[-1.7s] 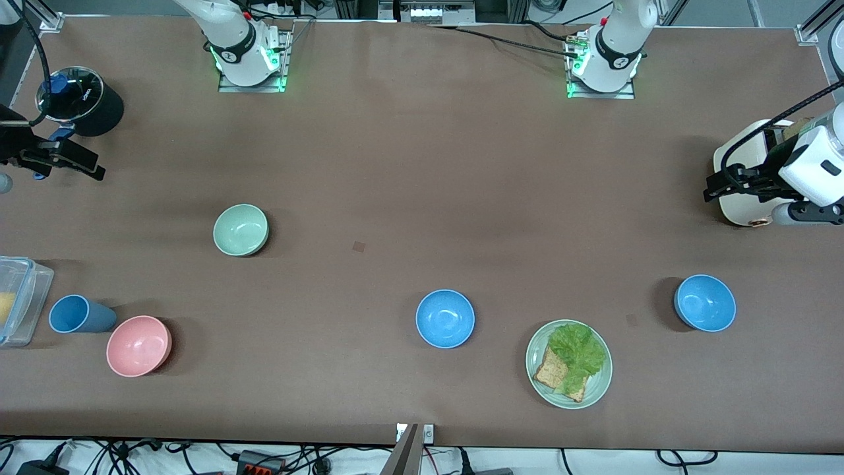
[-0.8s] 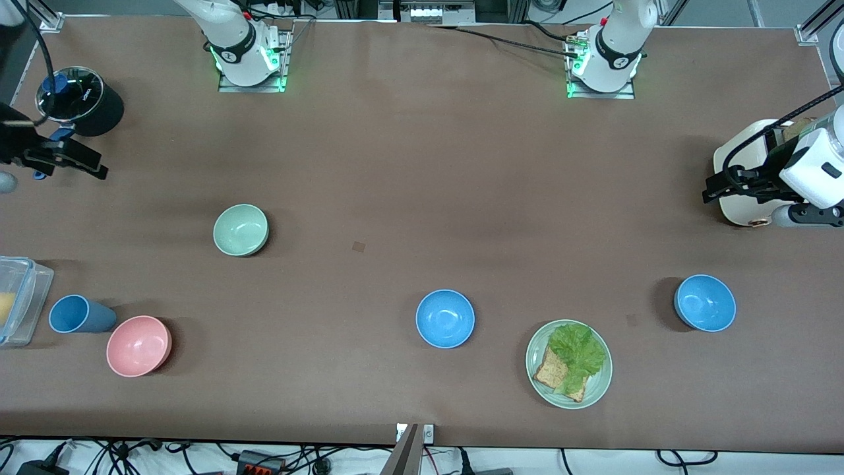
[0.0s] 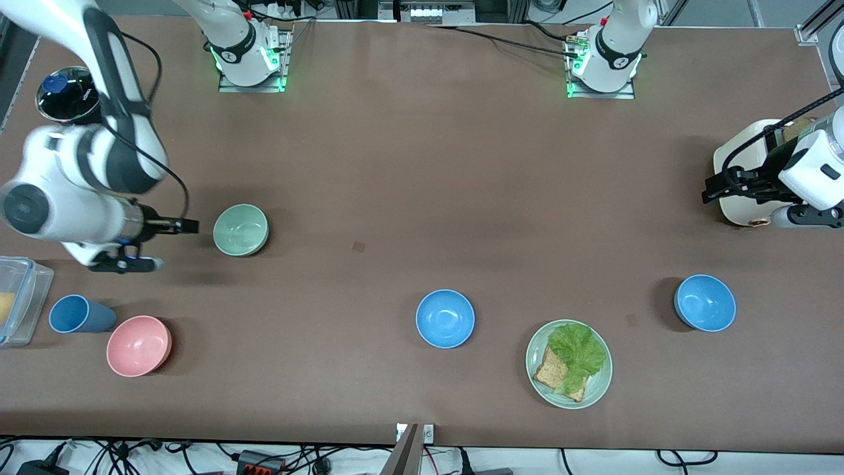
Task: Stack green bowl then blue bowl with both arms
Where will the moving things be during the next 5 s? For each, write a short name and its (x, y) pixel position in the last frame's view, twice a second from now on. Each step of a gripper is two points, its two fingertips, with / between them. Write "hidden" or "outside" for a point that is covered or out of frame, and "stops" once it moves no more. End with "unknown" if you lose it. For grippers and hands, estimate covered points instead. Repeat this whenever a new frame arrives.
green bowl: (241, 230) (241, 230) (248, 235) (302, 232) (385, 214) (422, 203) stops
blue bowl: (704, 302) (704, 302) (704, 302) (704, 302) (704, 302) (704, 302) (704, 302) (704, 302) (699, 300) (687, 296) (651, 286)
robot's left gripper: (705, 199)/(754, 200) (705, 199)/(754, 200) (705, 199)/(754, 200) (700, 200)/(749, 201) (701, 243)/(742, 241) (694, 279)/(731, 281) (705, 284)/(742, 287) (712, 293)/(746, 295) (710, 295)/(732, 297) (714, 302)/(716, 302) (683, 289)/(685, 290)
robot's right gripper: (158, 229)/(196, 229) (196, 231)/(223, 230) (218, 234)/(223, 234) (268, 238)/(270, 238) (366, 212)/(368, 212) (406, 204)/(408, 204) (391, 201)/(392, 201) (379, 212)/(403, 210) (275, 235)/(317, 239) (200, 242)/(240, 254) (86, 239)/(131, 248)

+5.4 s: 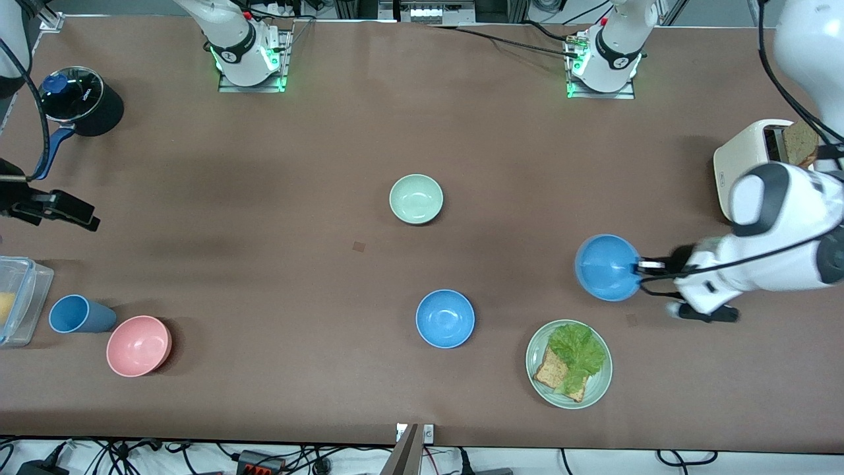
blue bowl: (608, 268) (494, 240) (437, 204) (424, 195) (421, 196) stops
robot's left gripper: (631, 268)/(632, 269) (512, 231)/(513, 230) (455, 190)/(456, 189) (446, 185)/(447, 185) (440, 185)/(441, 185) (437, 185)/(440, 184) (443, 197)/(450, 193) (483, 222)/(491, 217) (549, 241)/(561, 239) (631, 249)/(647, 250) (678, 225)/(699, 225)
robot's right gripper: (42, 220)/(95, 225) (28, 200)/(80, 206) (49, 185)/(100, 191) (52, 183)/(103, 188) (52, 183)/(103, 188) (49, 184)/(99, 189) (54, 185)/(104, 190) stops

